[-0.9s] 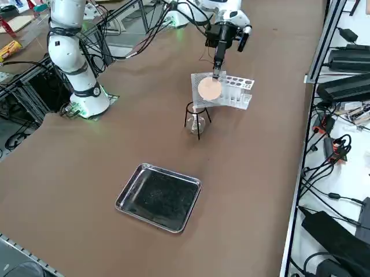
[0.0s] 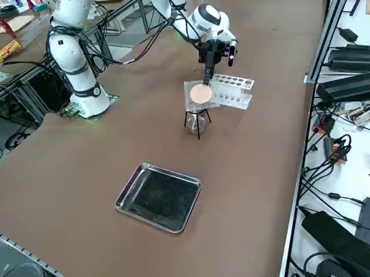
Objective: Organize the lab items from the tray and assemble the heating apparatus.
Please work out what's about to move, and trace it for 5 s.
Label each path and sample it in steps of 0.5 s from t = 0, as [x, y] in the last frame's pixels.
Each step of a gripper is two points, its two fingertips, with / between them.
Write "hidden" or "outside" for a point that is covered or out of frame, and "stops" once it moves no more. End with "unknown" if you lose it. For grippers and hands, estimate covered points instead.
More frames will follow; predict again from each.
wire gauze with round ceramic center: [201, 95] [201, 96] [201, 97] [201, 99] [201, 100] [201, 102] [200, 103] stops
gripper: [206, 85]/[206, 85] [205, 87]/[205, 87] [206, 88]/[206, 88] [206, 90]/[206, 90] [207, 91]/[207, 91] [206, 92]/[206, 93] [204, 93]/[205, 94] [203, 94]/[204, 95] stops

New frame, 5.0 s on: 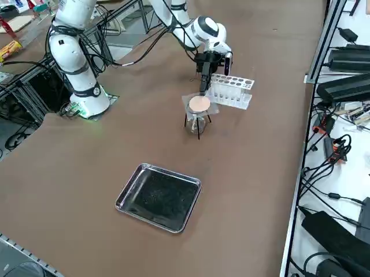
gripper: [202, 92]/[202, 97] [202, 89]/[202, 98] [201, 87]/[202, 99] [199, 87]/[201, 96] [199, 74]/[203, 82] [199, 58]/[203, 62] [195, 56]/[203, 55] [196, 62]/[204, 55] [195, 66]/[205, 54] [191, 57]/[203, 42] [186, 38]/[196, 23]

